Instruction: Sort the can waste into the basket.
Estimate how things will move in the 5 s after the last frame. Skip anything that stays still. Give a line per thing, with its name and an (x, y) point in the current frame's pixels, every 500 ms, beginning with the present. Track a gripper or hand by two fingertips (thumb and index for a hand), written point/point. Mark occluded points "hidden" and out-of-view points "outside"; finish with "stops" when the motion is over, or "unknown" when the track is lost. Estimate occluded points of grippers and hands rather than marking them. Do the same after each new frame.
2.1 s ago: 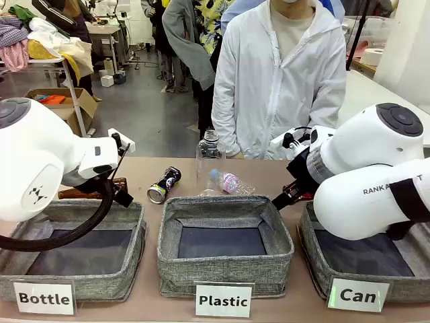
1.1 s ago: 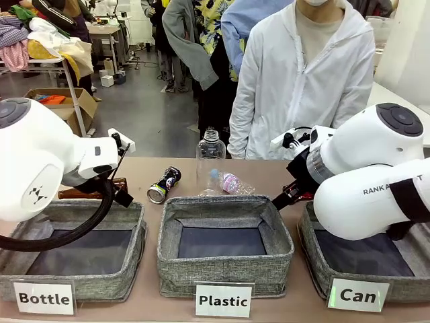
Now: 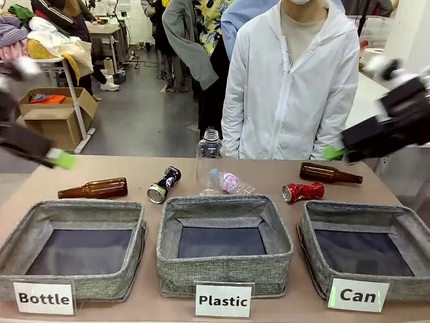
small plastic bottle with pink label and blue cap: (232, 184) (232, 184) (232, 184) (232, 184) (232, 184) (232, 184) (232, 184) (232, 184) (251, 170) (249, 197) (227, 225)
human hand: outside outside outside outside outside (255, 137)/(251, 143) (251, 169)/(243, 173) (246, 187)/(236, 190) (265, 166)/(254, 172) (263, 191)/(248, 197) (268, 184)/(256, 189)
robot's left gripper: (80, 167)/(64, 165) outside outside outside outside (103, 196)/(83, 192) (127, 192)/(105, 185) (137, 174)/(113, 167) (165, 145)/(136, 139) (162, 155)/(135, 152) (99, 158)/(73, 158)
robot's right gripper: (340, 163)/(318, 159) outside outside stops

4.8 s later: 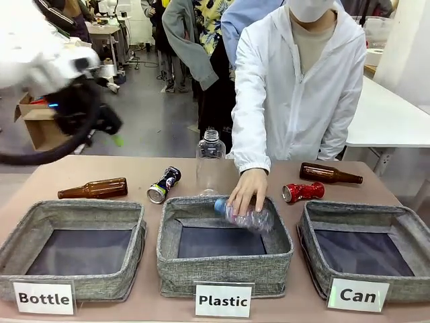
crushed black can: (164, 185) (164, 185) (164, 185) (164, 185) (164, 185) (162, 184) (145, 162) (97, 160) (84, 179) (102, 168) (83, 156)
small plastic bottle with pink label and blue cap: (245, 215) (199, 240) (200, 238) (202, 237) stops
large clear plastic bottle: (211, 165) (211, 165) (211, 165) (211, 165) (211, 165) (211, 165) (211, 165) (211, 165) (211, 165) (211, 161) (230, 175)
human hand: (259, 211)/(242, 215) (281, 143)/(277, 149) outside outside outside outside (232, 159)/(227, 164) (224, 145)/(216, 151) (225, 169)/(202, 175) (223, 173)/(192, 179) (218, 174)/(199, 181)
robot's left gripper: (125, 145)/(97, 145) (117, 170)/(95, 168) (166, 165)/(143, 158) (172, 183)/(149, 174) (172, 195)/(157, 190) (167, 192)/(159, 190) (151, 170)/(140, 167) (98, 177)/(89, 169) (76, 204)/(73, 190) (95, 191)/(94, 176) (84, 164)/(91, 149)

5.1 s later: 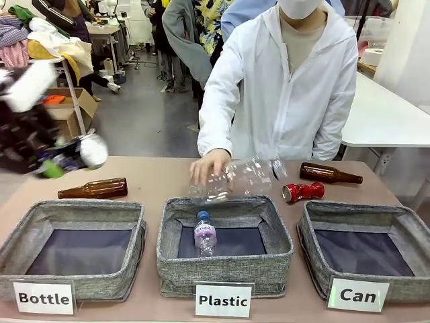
crushed black can: (71, 156) (43, 171) (120, 161) (302, 147) (388, 203) (391, 209) (362, 265) stops
small plastic bottle with pink label and blue cap: (206, 237) (190, 241) stops
large clear plastic bottle: (236, 180) (230, 231) (233, 233) stops
brown glass bottle: (329, 174) (329, 174) (329, 174) (329, 174) (329, 174) (329, 174) (329, 174) (329, 174) (329, 174) (328, 176) (279, 175)
human hand: (217, 176)/(203, 184) (243, 199)/(231, 203) (228, 139)/(222, 145) (222, 159)/(218, 164) outside outside outside (253, 158)/(247, 163) (313, 164)/(309, 172) (331, 176)/(320, 182) (288, 173)/(272, 180)
robot's left gripper: (64, 173)/(73, 157) (34, 192)/(44, 174) (105, 181)/(113, 165) (285, 163)/(287, 148) (378, 217)/(374, 201) (390, 229)/(377, 203) (396, 228)/(382, 197) (392, 217)/(376, 183) (309, 189)/(292, 165) (161, 139)/(153, 139) outside/(10, 160)
robot's right gripper: outside outside outside outside outside outside outside outside outside (419, 170)/(425, 138) (403, 159)/(418, 119)

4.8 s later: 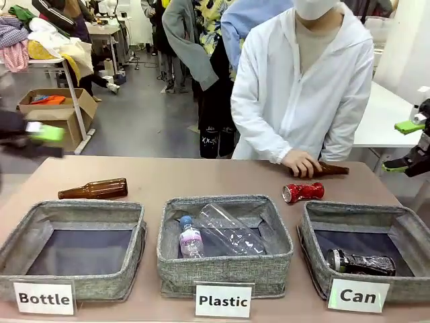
brown glass bottle: (316, 170) (223, 184) (130, 198) (109, 229) (109, 242) stops
human hand: (321, 170)/(311, 177) (237, 179)/(215, 186) (154, 189)/(118, 194) (129, 207)/(106, 213) (169, 158)/(159, 163) (201, 154)/(196, 159) outside outside (191, 144)/(184, 149) (146, 160)/(135, 161) (120, 192)/(98, 181)
robot's left gripper: (62, 138)/(67, 153) outside outside outside outside outside/(8, 151) (69, 143)/(78, 158) (50, 139)/(63, 154) stops
robot's right gripper: (387, 167)/(398, 129) (429, 153)/outside (412, 157)/(427, 116) (413, 156)/(428, 116) (413, 156)/(428, 116) (411, 157)/(425, 117) (349, 164)/(332, 150) (331, 173)/(307, 170) (322, 172)/(305, 174) (322, 185)/(329, 196) (317, 178)/(328, 193)

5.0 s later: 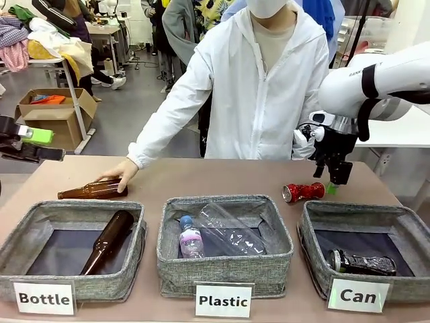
crushed red can: (303, 192) (303, 192) (303, 192) (303, 192) (305, 194) (312, 192) (337, 196) (362, 200) (376, 207) (374, 218) (373, 229)
brown glass bottle: (95, 190) (87, 178) (81, 192) (79, 227) (84, 240) stops
human hand: (120, 192)/(98, 181) (119, 177)/(95, 166) (110, 179)/(87, 176) (96, 197)/(77, 205) (103, 197)/(85, 199) (195, 141)/(189, 144) (198, 148)/(192, 151) (201, 155)/(196, 159) (203, 159)/(198, 163) outside outside
robot's left gripper: (51, 140)/(63, 154) (51, 140)/(63, 154) outside/(16, 142) outside outside outside/(12, 149) (89, 172)/(99, 182) (66, 162)/(81, 173) stops
robot's right gripper: (317, 178)/(328, 193) (306, 173)/(315, 190) (301, 191)/(310, 207) (299, 202)/(304, 210) (302, 205)/(303, 206) (308, 199)/(310, 203) (326, 186)/(327, 190) (350, 183)/(351, 187) (375, 222)/(378, 226) (374, 215)/(384, 228) (375, 216)/(387, 229)

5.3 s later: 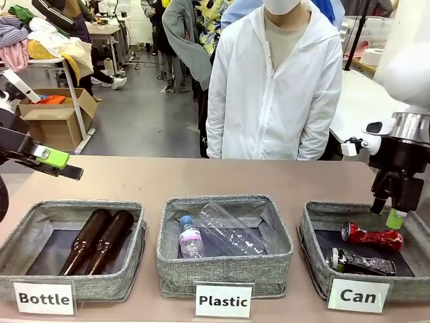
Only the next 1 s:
robot's right gripper: (377, 215)/(392, 227) (347, 188)/(365, 188) (338, 170)/(366, 162)

